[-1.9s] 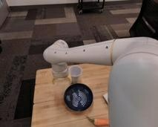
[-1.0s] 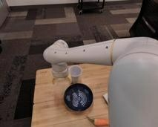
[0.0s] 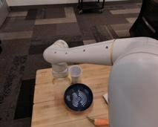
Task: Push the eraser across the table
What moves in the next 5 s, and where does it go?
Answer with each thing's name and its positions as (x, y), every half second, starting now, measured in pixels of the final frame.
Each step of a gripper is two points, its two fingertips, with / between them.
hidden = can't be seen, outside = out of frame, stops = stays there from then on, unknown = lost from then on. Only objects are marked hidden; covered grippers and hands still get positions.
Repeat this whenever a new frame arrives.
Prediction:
robot's right gripper: (56, 83)/(71, 81) (57, 83)/(69, 82) (63, 82)/(64, 82) (58, 83)/(69, 82) (54, 83)/(73, 81) (54, 83)/(73, 81) (54, 83)/(73, 81) (54, 83)/(73, 81) (54, 83)/(73, 81) (55, 83)/(73, 81) (61, 79)/(79, 80)

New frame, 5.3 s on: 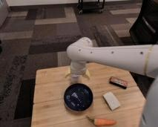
black eraser with red and white label: (118, 83) (118, 83) (118, 83) (118, 83) (118, 83) (118, 83) (118, 83) (118, 83) (118, 83) (118, 83) (124, 84)
robot's right gripper: (74, 78)/(93, 77) (76, 78)/(95, 77) (77, 78)/(96, 77) (85, 76)/(102, 76) (88, 76)/(105, 76) (87, 76)/(104, 76) (88, 75)/(105, 75) (90, 76)/(105, 76) (89, 76)/(104, 75) (91, 76)/(106, 77) (101, 80)/(117, 81)

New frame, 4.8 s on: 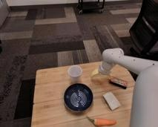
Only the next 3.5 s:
black eraser with red and white label: (118, 83) (133, 86) (133, 86) (133, 86) (133, 86) (133, 86) hidden hidden
robot's right gripper: (94, 78)/(109, 78) (121, 78)/(139, 83) (127, 77)/(147, 83) (122, 76)/(142, 82) (110, 75)/(127, 78) (100, 81)/(115, 82) (103, 82)/(119, 84) (122, 83)/(139, 87)

